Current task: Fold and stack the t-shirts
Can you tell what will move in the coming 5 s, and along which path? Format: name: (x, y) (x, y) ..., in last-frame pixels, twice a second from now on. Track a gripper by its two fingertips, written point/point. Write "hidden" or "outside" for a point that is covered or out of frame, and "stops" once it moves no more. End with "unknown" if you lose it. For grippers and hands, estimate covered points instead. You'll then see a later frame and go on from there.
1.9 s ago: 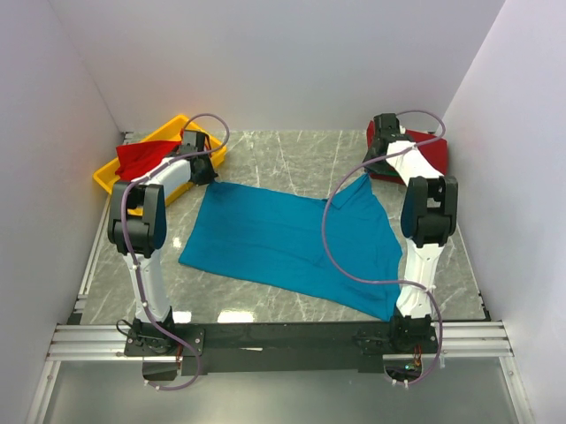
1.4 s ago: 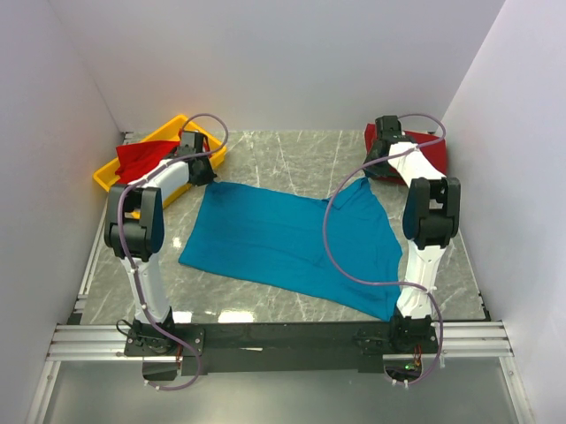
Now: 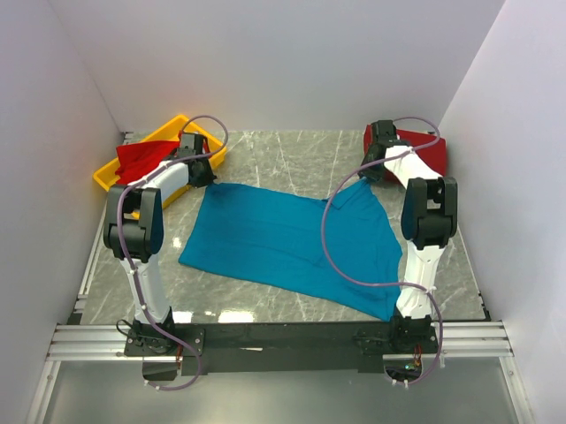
teal t-shirt: (297, 243) (297, 243) (297, 243) (297, 243) (297, 243) (297, 243) (297, 244) (295, 248) (294, 252) (292, 255) (291, 259)
robot's left gripper: (211, 183)/(211, 183) (212, 183)/(212, 183) (212, 183)/(212, 183) (212, 183)/(212, 183) (212, 183)/(212, 183) (212, 183)/(212, 183) (209, 184)/(209, 184) (205, 189)/(205, 189) (199, 192)/(199, 192) (191, 197)/(191, 197) (187, 205)/(187, 205)
robot's right gripper: (361, 178)/(366, 180) (353, 183)/(357, 185) (354, 190)/(357, 192) (353, 192)/(357, 194) (355, 192)/(355, 192) (355, 187)/(355, 187) (359, 199)/(359, 199) (354, 215)/(354, 215) (350, 232)/(350, 232) (348, 246)/(348, 246) (345, 260)/(345, 260)

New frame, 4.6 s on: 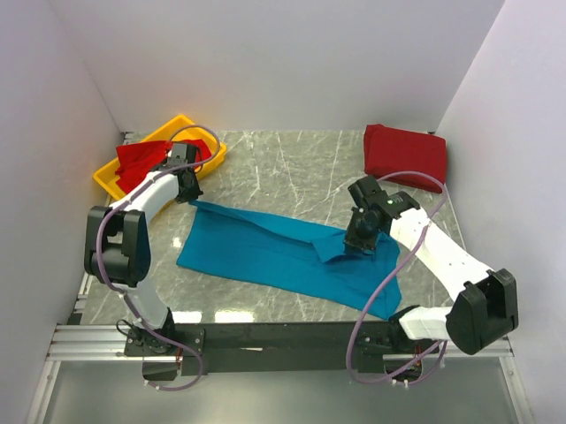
robot's left gripper: (191, 200)/(191, 200) (186, 206)/(186, 206) (173, 208)/(192, 202) (198, 210)/(215, 205) (204, 213)/(221, 208) stops
robot's right gripper: (346, 251)/(346, 251) (344, 264)/(344, 264) (337, 273)/(344, 276) (357, 261)/(367, 268) (378, 250)/(387, 257) (381, 240)/(390, 247) (382, 241)/(386, 244) (382, 240)/(382, 240) (387, 242)/(387, 242) stops

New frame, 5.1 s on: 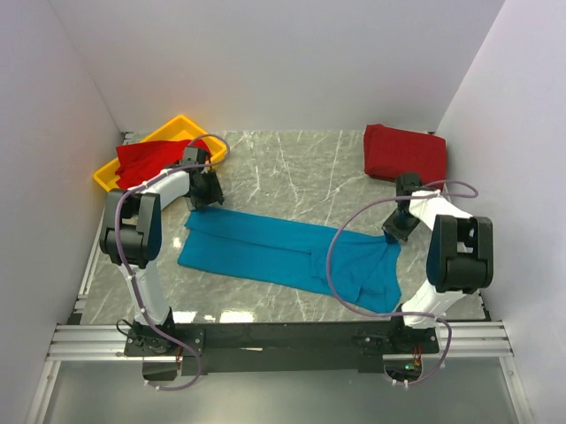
teal t-shirt: (292, 258) (296, 248) (301, 239) stops
robot's left gripper: (204, 210)/(221, 204) (211, 194)/(230, 188) (216, 186)/(236, 180) (226, 198)/(245, 193) (224, 207)/(243, 202) stops
robot's right gripper: (390, 242)/(390, 242) (395, 214)/(395, 214) (393, 210)/(404, 218) (332, 223)/(341, 226) (318, 245)/(324, 247) (323, 245)/(330, 246) (325, 249)/(329, 250) (327, 250)/(327, 250) (324, 249)/(324, 249) (320, 248)/(320, 248) (315, 240)/(329, 244)

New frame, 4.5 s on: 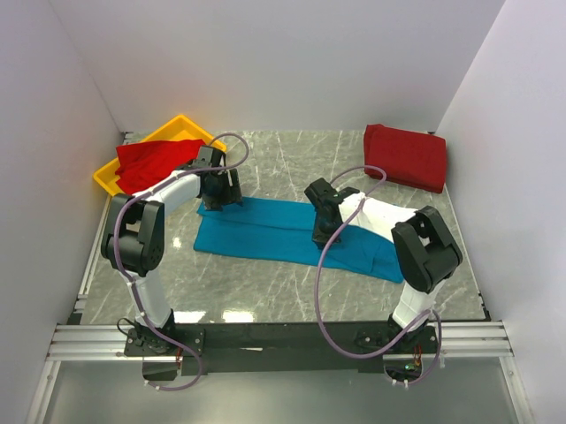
teal t-shirt: (302, 235) (302, 235) (302, 235) (300, 233) (290, 231) (275, 227) (269, 226) (270, 227) (273, 227) (276, 228) (283, 230)
robot's left gripper: (223, 209)/(243, 204) (223, 209)/(243, 205) (234, 208)/(253, 204) (228, 221)/(247, 217) (220, 233)/(239, 227) (215, 248)/(234, 240) (208, 260)/(228, 252) (221, 247)/(241, 240) (227, 256)/(248, 249) (243, 263)/(264, 258) (271, 276)/(291, 272)
robot's right gripper: (320, 247)/(320, 247) (315, 241)/(327, 245) (340, 241)/(355, 248) (341, 236)/(354, 242) (335, 223)/(348, 228) (322, 201)/(335, 204) (308, 191)/(321, 194) (313, 187)/(327, 190) (317, 205)/(331, 208) (315, 192)/(328, 194) (311, 183)/(324, 186)

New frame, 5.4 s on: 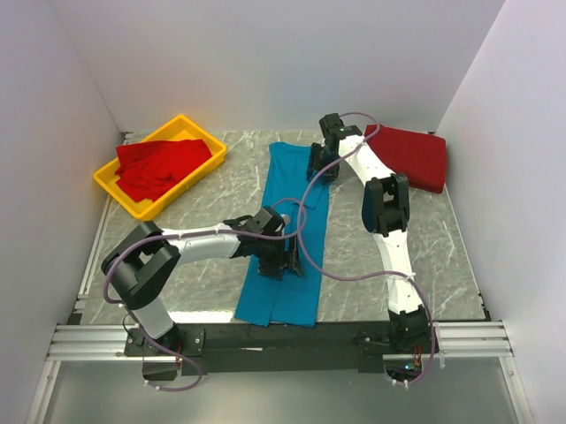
robot's left gripper: (281, 278)/(302, 275) (259, 245)/(280, 241) (226, 267)/(249, 262) (219, 276)/(242, 274) (219, 283)/(243, 281) (220, 284)/(243, 282) (226, 293)/(247, 292) (231, 305)/(246, 304) (230, 310)/(246, 309) (233, 310)/(247, 309) (235, 313)/(245, 312)
robot's right gripper: (308, 180)/(321, 183) (317, 170)/(330, 175) (324, 266)/(339, 269) (305, 304)/(318, 305) (311, 319)/(323, 320) (309, 320)/(318, 321) (312, 323)/(312, 323) stops

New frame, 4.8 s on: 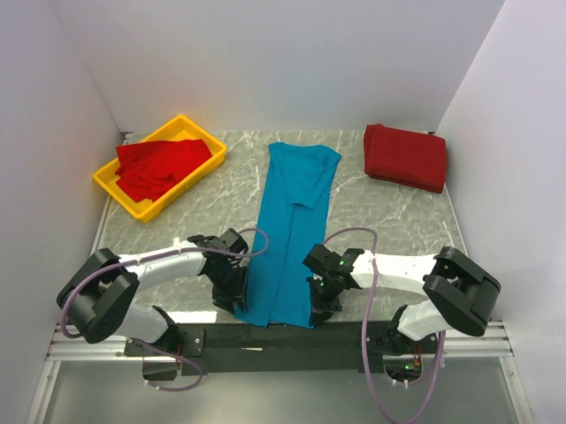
teal t-shirt: (289, 232) (290, 233) (292, 231) (293, 221) (294, 212) (294, 205) (294, 201) stops
robot's left gripper: (234, 312)/(246, 311) (241, 316)/(241, 316) (249, 300)/(249, 300) (251, 272)/(251, 272) (255, 243)/(255, 243) (256, 219)/(256, 219) (261, 214)/(261, 214) (260, 211)/(262, 211) (249, 208)/(265, 203) (246, 226)/(261, 221) (256, 231)/(270, 226)
robot's right gripper: (311, 325)/(311, 325) (311, 325)/(311, 325) (314, 324)/(314, 324) (317, 296)/(317, 296) (313, 262)/(313, 262) (318, 240)/(318, 240) (319, 233)/(319, 233) (321, 228)/(321, 228) (311, 209)/(323, 212) (278, 230)/(290, 232) (279, 233)/(291, 236)

